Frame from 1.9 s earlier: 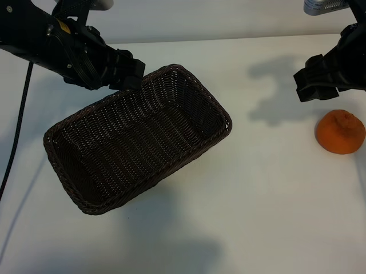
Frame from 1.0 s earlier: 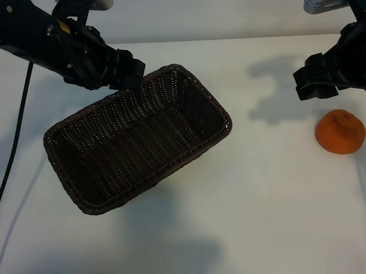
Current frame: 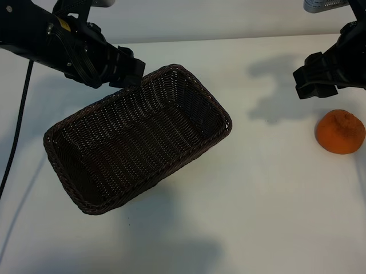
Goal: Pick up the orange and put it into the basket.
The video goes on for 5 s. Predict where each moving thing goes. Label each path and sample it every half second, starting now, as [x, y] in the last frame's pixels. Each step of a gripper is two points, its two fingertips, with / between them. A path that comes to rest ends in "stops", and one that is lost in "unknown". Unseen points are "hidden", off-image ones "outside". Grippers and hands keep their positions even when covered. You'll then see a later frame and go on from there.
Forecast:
dark brown wicker basket: [137, 139] [137, 139] [137, 139] [137, 139] [137, 139] [137, 139] [140, 140] [146, 145] [152, 149] [153, 152] [153, 145]
robot's left gripper: [113, 71]/[141, 77] [38, 70]/[74, 73] [15, 115]/[52, 112] [22, 159]/[56, 150] [47, 157]/[77, 145] [55, 166]/[84, 154] [65, 174]/[93, 162] [67, 177]/[95, 165] [79, 183]/[97, 175] [76, 176]/[95, 167] [72, 158]/[87, 149]

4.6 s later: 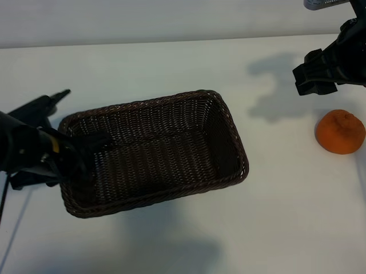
dark brown wicker basket: [153, 153] [153, 143] [152, 132] [152, 121] [160, 89] [184, 92] [185, 103] [186, 107] [187, 110] [190, 114] [193, 118]
robot's left gripper: [75, 171]/[93, 163] [73, 157]/[88, 149] [84, 141]/[96, 132] [77, 123]/[88, 113] [89, 96]/[99, 85] [117, 97]/[127, 87] [120, 109]/[130, 99] [124, 118]/[134, 108] [123, 120]/[133, 110] [126, 117]/[136, 106] [126, 121]/[142, 102]

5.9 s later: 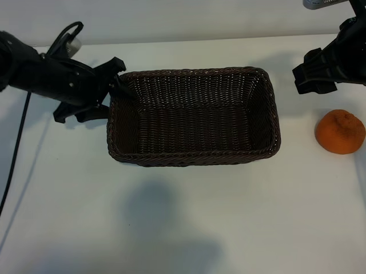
robot's left gripper: [114, 111]/[134, 95] [97, 103]/[120, 90] [71, 78]/[98, 70] [31, 72]/[60, 68] outside/[2, 45] outside outside outside outside outside outside

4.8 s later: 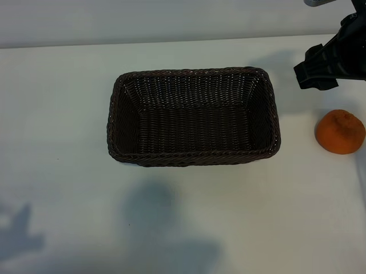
orange: [340, 132] [340, 132] [340, 132] [340, 132] [340, 132] [340, 132] [340, 132] [340, 132] [340, 131] [342, 131] [350, 121]
robot's right gripper: [303, 81]/[335, 71] [304, 81]/[335, 71] [304, 82]/[335, 72] [313, 84]/[346, 75] [326, 94]/[359, 90] [328, 107]/[359, 104] [319, 118]/[348, 115] [326, 120]/[352, 117] [333, 119]/[359, 116] [344, 126]/[348, 125] [353, 111]/[358, 110]

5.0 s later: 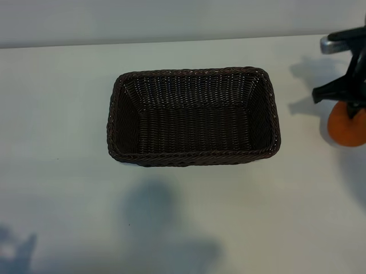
orange: [351, 123] [341, 103] [330, 83] [269, 97] [222, 111] [220, 119] [218, 128] stops
robot's right gripper: [351, 114]/[356, 113] outside [328, 70]/[332, 69] [233, 86]/[237, 84] [217, 97]/[220, 95] [213, 114]/[216, 112] [212, 120]/[215, 118] [200, 125]/[227, 112] [198, 111]/[227, 97] [207, 74]/[238, 61] [291, 47]/[324, 38]

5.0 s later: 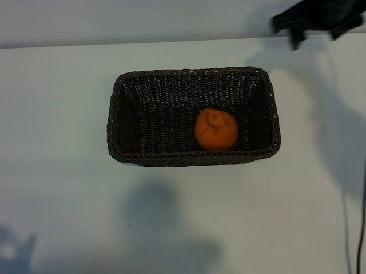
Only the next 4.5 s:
robot's right gripper: [301, 44]/[334, 37] outside outside outside outside outside outside outside outside outside

